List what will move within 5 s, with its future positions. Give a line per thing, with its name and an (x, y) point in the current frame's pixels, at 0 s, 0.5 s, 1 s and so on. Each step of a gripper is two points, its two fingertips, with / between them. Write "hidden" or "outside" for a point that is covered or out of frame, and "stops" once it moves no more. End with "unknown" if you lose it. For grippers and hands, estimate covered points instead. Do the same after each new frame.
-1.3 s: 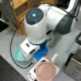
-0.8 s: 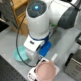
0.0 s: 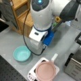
orange-red toy vegetable: hidden (49, 33) (48, 31) (47, 30) (47, 28) (47, 27) (48, 29) (48, 29) (48, 29) hidden hidden
gripper: (43, 41)/(46, 37) (43, 35)/(46, 31) (43, 33)/(46, 29) (41, 31)/(43, 28) (39, 28)/(42, 25) (43, 27)/(45, 24) (43, 27)/(46, 24) (42, 29)/(48, 23) (43, 30)/(52, 25) (49, 34)/(60, 33) (52, 35)/(64, 38)

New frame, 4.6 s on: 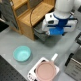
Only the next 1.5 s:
gripper: (50, 34)/(62, 34) (53, 35)/(64, 39) (54, 35)/(65, 40) (54, 36)/(65, 41)

